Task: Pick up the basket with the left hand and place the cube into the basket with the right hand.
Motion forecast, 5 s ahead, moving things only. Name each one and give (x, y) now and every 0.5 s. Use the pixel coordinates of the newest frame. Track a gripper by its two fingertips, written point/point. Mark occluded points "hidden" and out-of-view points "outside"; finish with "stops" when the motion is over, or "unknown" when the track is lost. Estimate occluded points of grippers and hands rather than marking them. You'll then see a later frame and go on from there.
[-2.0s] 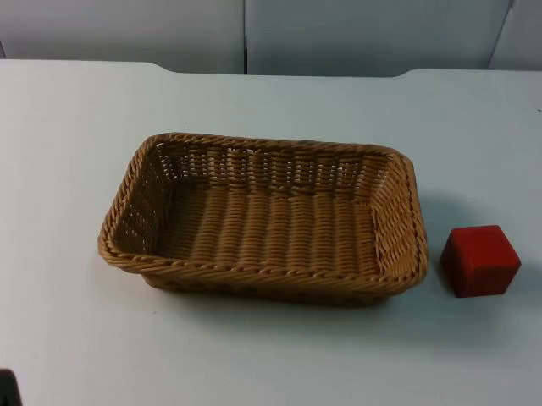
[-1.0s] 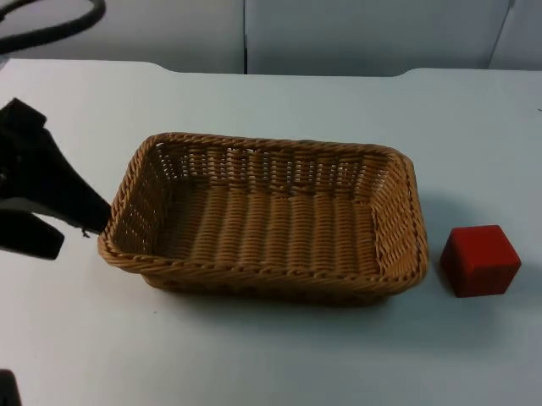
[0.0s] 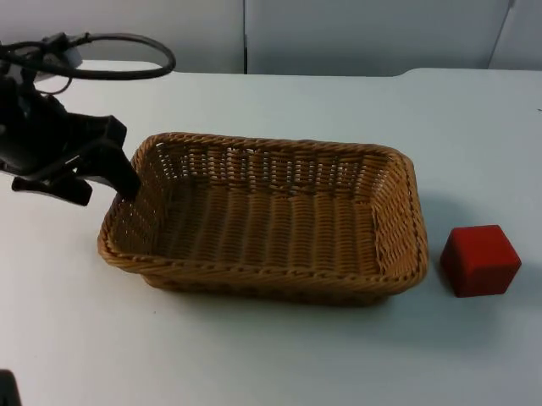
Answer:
brown wicker basket: (267, 218) (255, 222) (241, 223) (228, 204) (218, 163) (236, 124) (258, 85) (254, 87) (242, 129) (245, 129) (237, 121)
robot's left gripper: (95, 199)/(135, 192) (126, 207)/(136, 205) (123, 206)/(131, 203) (106, 164)/(115, 161) (93, 126)/(102, 123) (102, 117)/(111, 113) (110, 61)/(119, 55) (109, 61)/(118, 56) (107, 92)/(116, 87) (108, 97)/(117, 92) (101, 87)/(111, 83)

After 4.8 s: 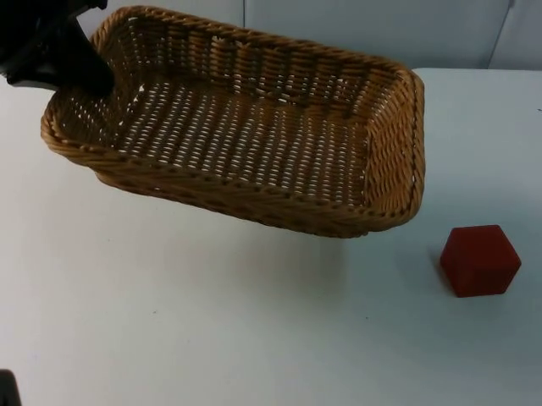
red cube: (479, 261) (479, 261) (479, 261) (479, 261) (479, 261) (485, 253) (493, 151) (418, 4) (280, 42) (257, 115) (268, 142)
robot's right gripper: outside outside outside outside (481, 208)/outside (465, 283)/(538, 276) (516, 200)/outside outside (254, 74)/(290, 74) (239, 86)/(284, 85) outside

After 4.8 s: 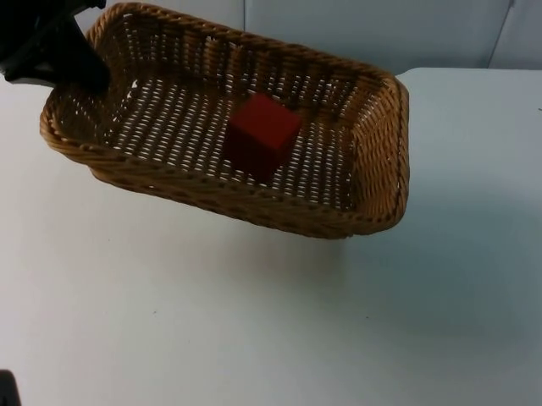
brown wicker basket: (230, 122) (250, 136) (269, 150) (274, 198) stops
red cube: (262, 137) (279, 150) (296, 162) (297, 207) stops
robot's left gripper: (101, 86)/(110, 83) (98, 82)/(107, 78) (129, 129)/(137, 124) (146, 176)/(168, 160) (121, 121)/(157, 110) outside outside stops

